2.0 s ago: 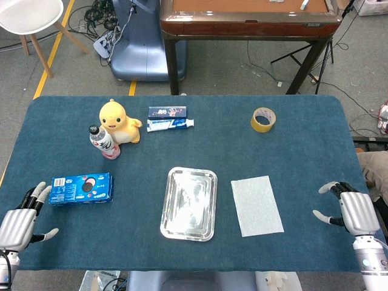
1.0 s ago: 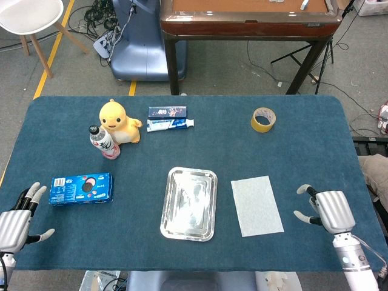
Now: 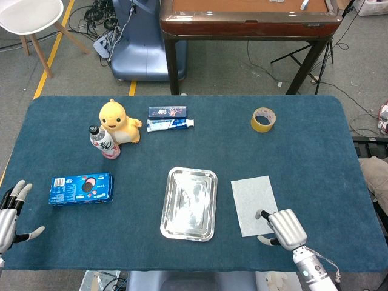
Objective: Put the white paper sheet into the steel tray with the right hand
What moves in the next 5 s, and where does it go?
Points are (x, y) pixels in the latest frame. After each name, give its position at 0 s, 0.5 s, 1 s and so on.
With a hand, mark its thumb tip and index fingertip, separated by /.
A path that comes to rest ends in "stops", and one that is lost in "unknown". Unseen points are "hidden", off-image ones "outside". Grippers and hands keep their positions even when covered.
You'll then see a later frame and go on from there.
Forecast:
white paper sheet: (256, 206) (256, 206) (256, 206) (256, 206) (256, 206) (256, 206) (256, 205) (255, 199) (255, 195) (255, 190) (252, 184)
right robot hand: (258, 236)/(257, 218) (258, 241)/(256, 222) (257, 242)/(256, 223) (256, 241)/(255, 222) (256, 239)/(255, 222) (255, 237)/(255, 220) (255, 234)/(255, 220) (256, 226)/(256, 220) (258, 219)/(259, 217) (260, 207)/(261, 205) (255, 191)/(257, 189)

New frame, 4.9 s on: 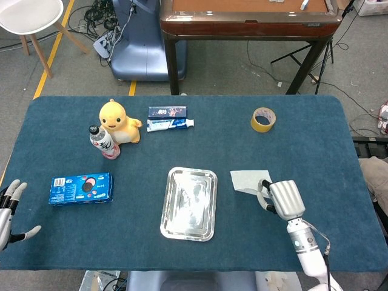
white paper sheet: (253, 185) (247, 179) (229, 176) (207, 175) (194, 180) (191, 185) (192, 188) (193, 189) (193, 189) (192, 191) (189, 203)
left robot hand: (40, 226)/(26, 183) (37, 226)/(21, 182) (34, 225)/(16, 181) (28, 224)/(9, 181) (24, 223)/(3, 181) stops
right robot hand: (258, 193)/(259, 191) (244, 184)/(245, 181) (226, 174)/(227, 172) (204, 173)/(206, 171) (190, 182)/(191, 180) (185, 192)/(186, 190) (187, 195)/(188, 193) (190, 190)/(191, 188) (191, 189)/(191, 186) (190, 193)/(190, 187) (191, 204)/(187, 183)

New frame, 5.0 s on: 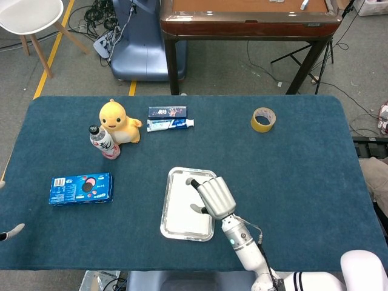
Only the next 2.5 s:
left robot hand: (24, 224)/(4, 182) (24, 224)/(5, 182) (28, 226)/(11, 184) (39, 228)/(25, 186) (49, 231)/(39, 188) (52, 232)/(43, 190)
right robot hand: (191, 205)/(187, 183) (199, 201)/(201, 188) (236, 200)/(237, 187) (273, 208)/(277, 196) (301, 216)/(309, 204) (310, 215)/(319, 203)

